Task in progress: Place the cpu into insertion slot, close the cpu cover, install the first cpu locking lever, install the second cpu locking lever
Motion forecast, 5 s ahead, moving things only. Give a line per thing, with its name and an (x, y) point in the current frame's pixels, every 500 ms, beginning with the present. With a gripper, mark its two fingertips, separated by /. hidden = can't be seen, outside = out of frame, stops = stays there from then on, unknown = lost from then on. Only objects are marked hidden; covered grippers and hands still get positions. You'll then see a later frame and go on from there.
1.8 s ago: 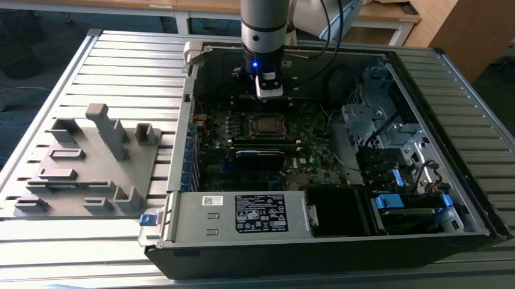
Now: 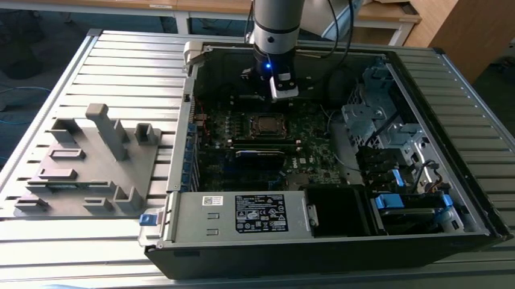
gripper: (269, 108)/(269, 108) (269, 109)/(269, 109) (269, 110)/(269, 110) (270, 111)/(269, 111) (270, 114)/(270, 114) (270, 116)/(270, 116) stops

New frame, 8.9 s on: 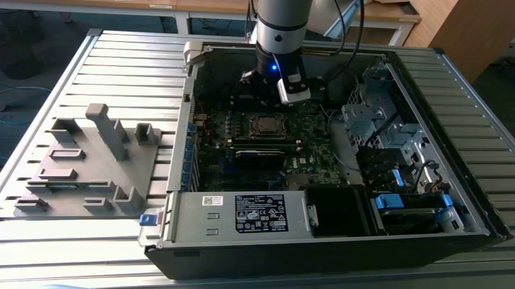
gripper: (272, 113)/(271, 113) (272, 113)/(271, 113) (272, 116)/(272, 116) (272, 119)/(272, 119) (273, 121)/(272, 121) (273, 123)/(273, 123) stops

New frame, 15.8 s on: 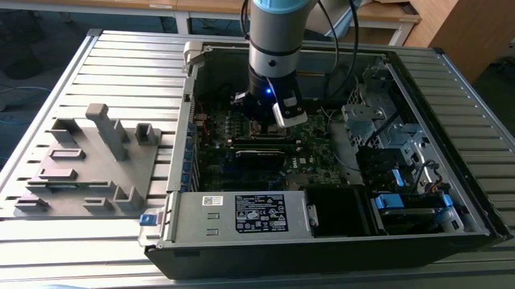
gripper: (267, 132)/(267, 132) (267, 133)/(266, 133) (263, 134)/(263, 134) (261, 134)/(261, 134) (259, 135)/(259, 135) (258, 136)/(258, 136) stops

